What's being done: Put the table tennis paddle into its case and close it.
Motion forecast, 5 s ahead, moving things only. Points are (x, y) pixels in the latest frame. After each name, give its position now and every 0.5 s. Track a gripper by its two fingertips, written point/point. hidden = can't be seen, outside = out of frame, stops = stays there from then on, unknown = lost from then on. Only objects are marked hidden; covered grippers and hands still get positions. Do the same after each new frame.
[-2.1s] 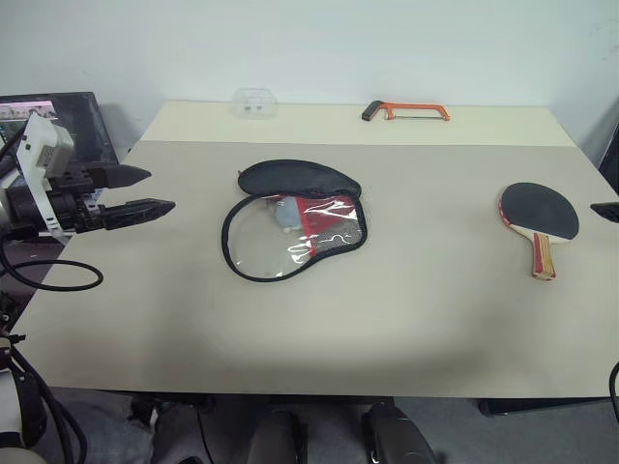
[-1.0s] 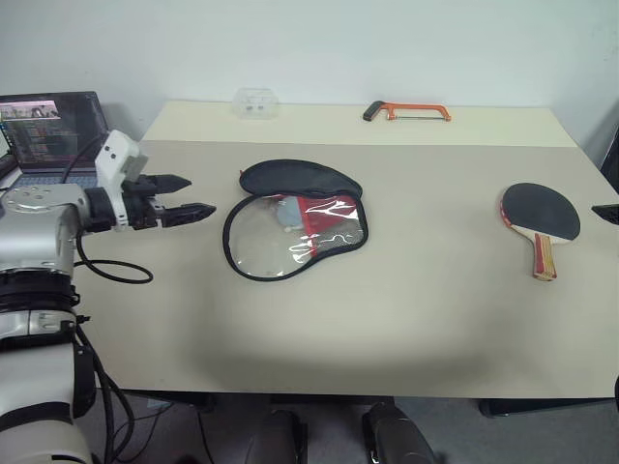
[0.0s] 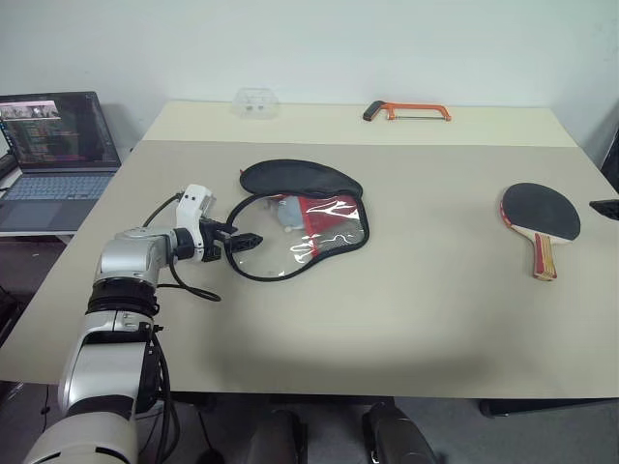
black and red paddle case with clear lid: (292, 218) (310, 219) (319, 227) (325, 221) (321, 213) (314, 205) (307, 197) stops
blue and white plush keychain: (291, 213) (304, 214) (307, 218) (305, 214) (301, 208) (295, 199) (290, 191) stops
left gripper: (238, 229)/(263, 239) (264, 242)/(269, 244) (276, 255)/(279, 258) (278, 232)/(281, 235) (270, 217)/(273, 221) (257, 209)/(262, 215) (244, 200)/(250, 208) (234, 184)/(244, 209) (257, 200)/(271, 229) (328, 237)/(339, 266) (342, 236)/(351, 261)
right gripper: (617, 171)/(589, 203) (617, 173)/(598, 205) (617, 178)/(600, 211) (617, 187)/(606, 220) (617, 190)/(610, 223) (617, 190)/(609, 223) (617, 190)/(608, 223) (617, 186)/(602, 219) (617, 188)/(596, 222) stops

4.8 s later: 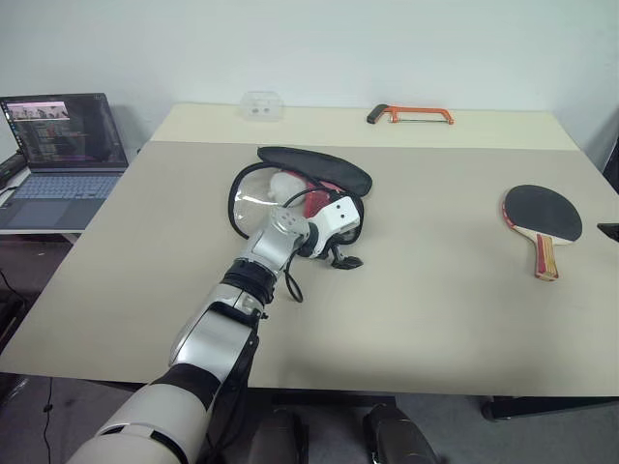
black and red paddle case with clear lid: (303, 196) (305, 197) (308, 198) (301, 190) (309, 202) (334, 227) (332, 209) (329, 203) stops
blue and white plush keychain: (286, 188) (291, 186) (295, 184) (293, 181) (295, 186) (309, 197) hidden hidden hidden hidden hidden
left gripper: (352, 234)/(363, 263) (326, 238)/(332, 258) (301, 242)/(302, 254) (276, 238)/(273, 243) (280, 249)/(278, 254) (306, 288)/(305, 293) (306, 254)/(303, 259) (296, 226)/(284, 247) (289, 203)/(293, 230) (293, 210)/(310, 223) (311, 233)/(321, 234)
right gripper: (617, 191)/(597, 225) (617, 191)/(596, 225) (617, 191)/(596, 225) (617, 189)/(592, 223) (617, 189)/(589, 223) (617, 188)/(585, 221) (617, 186)/(584, 220) (614, 188)/(581, 219) (611, 196)/(580, 224) (606, 195)/(576, 224) (601, 195)/(572, 225)

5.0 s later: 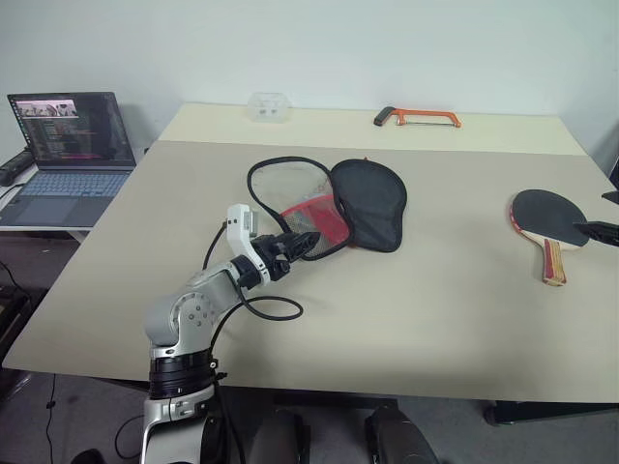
black and red paddle case with clear lid: (332, 204) (332, 205) (337, 203) (359, 199) (399, 210) (436, 202) (441, 208) (416, 207) (407, 210) (404, 212) (402, 213)
blue and white plush keychain: hidden hidden hidden (319, 206) (328, 207) (340, 187) (370, 163) (368, 155) stops
left gripper: (311, 233)/(321, 234) (281, 224)/(291, 221) (304, 226)/(310, 223) (329, 225)/(333, 223) (369, 242)/(373, 242) (423, 222)/(427, 222) (410, 224)/(414, 224) (377, 228)/(381, 226) (367, 235)/(370, 233) (364, 238)/(367, 237) (361, 242)/(364, 240)
right gripper: (601, 195)/(572, 225) (608, 202)/(579, 230) (608, 201)/(577, 229) (612, 199)/(581, 228) (608, 191)/(577, 221) (608, 196)/(577, 226) (612, 200)/(580, 229) (611, 195)/(580, 224) (606, 195)/(576, 225) (602, 199)/(573, 229) (595, 201)/(569, 232)

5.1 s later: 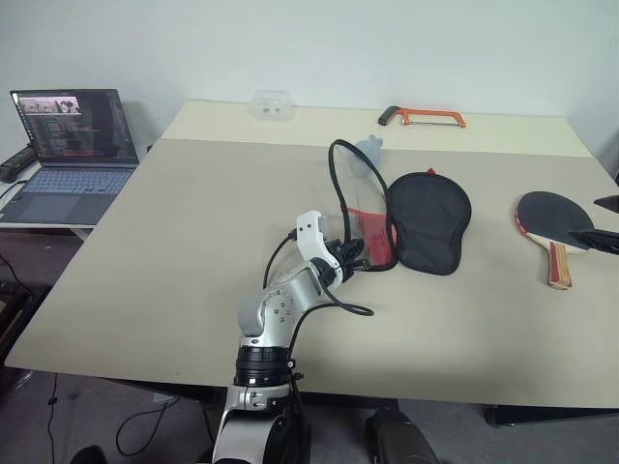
black and red paddle case with clear lid: (401, 214) (395, 220) (390, 224) stops
table tennis paddle: (545, 224) (545, 224) (545, 224) (545, 224) (545, 224) (545, 224) (540, 220) (510, 203) (429, 173) (433, 197) (429, 203)
left gripper: (361, 243)/(364, 241) (366, 249)/(370, 249) (309, 231)/(335, 253) (319, 217)/(344, 241) (329, 203)/(352, 230) stops
right gripper: (594, 201)/(568, 232) (591, 202)/(566, 234) (556, 205)/(520, 221) (561, 224)/(528, 235) (566, 242)/(535, 248) (558, 245)/(534, 251) (544, 240)/(531, 245) (514, 226)/(503, 229) (439, 200)/(427, 202) (442, 227)/(429, 229) (437, 229)/(425, 231)

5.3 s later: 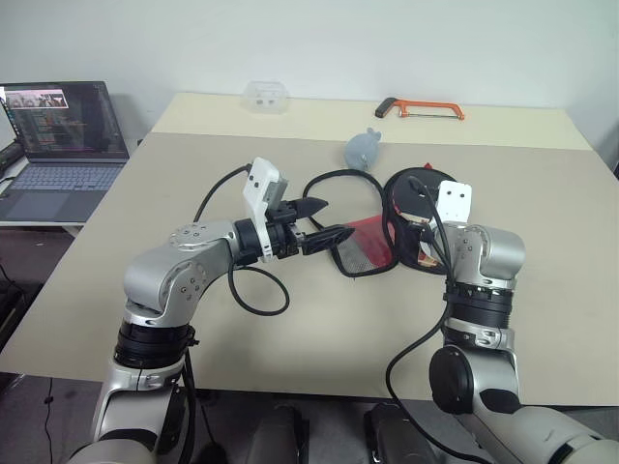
black and red paddle case with clear lid: (390, 224) (390, 224) (390, 224) (390, 224) (390, 224) (390, 224) (394, 222) (408, 216) (424, 209) (433, 212) (427, 217)
left gripper: (329, 203)/(355, 229) (328, 205)/(355, 231) (325, 204)/(353, 229) (305, 207)/(331, 228) (284, 223)/(309, 241) (303, 237)/(312, 243) (339, 245)/(343, 248) (373, 241)/(376, 244) (406, 235)/(409, 238) (413, 228)/(419, 236) (392, 204)/(403, 225)
right gripper: (434, 231)/(422, 233) (435, 232)/(419, 234) (441, 232)/(416, 236) (451, 221)/(420, 228) (466, 207)/(443, 239) (477, 195)/(459, 234) (480, 188)/(459, 228) (496, 179)/(471, 219) (515, 170)/(487, 209) (516, 175)/(491, 205) (488, 200)/(477, 209)

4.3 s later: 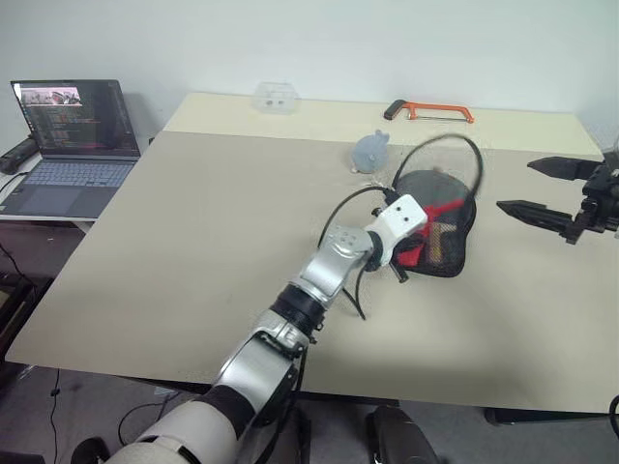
black and red paddle case with clear lid: (435, 210) (429, 215) (425, 218) (425, 218) (424, 218) (421, 217) (417, 217) (420, 217) (413, 268) (406, 297) (403, 314)
table tennis paddle: (426, 208) (426, 208) (426, 208) (426, 208) (425, 208) (421, 208) (417, 208) (418, 214) (411, 259) (404, 286) (402, 300)
blue and white plush keychain: (369, 154) (366, 155) (363, 156) (363, 156) (362, 156) (360, 156) (356, 156) (361, 160) (368, 192) (350, 217) (340, 218)
left gripper: (422, 238)/(426, 241) (400, 214)/(409, 229) (371, 193)/(386, 219) (319, 190)/(340, 216) (310, 198)/(332, 223) (311, 199)/(334, 226) (311, 200)/(336, 227) (312, 201)/(336, 228) stops
right gripper: (527, 164)/(496, 203) (499, 190)/(483, 207) (475, 218)/(470, 218) (461, 250)/(457, 248) (439, 257)/(434, 252) (423, 253)/(419, 248) (417, 246)/(413, 242) (425, 258)/(421, 254) (427, 323)/(424, 319) (422, 361)/(419, 357) (415, 382)/(412, 378)

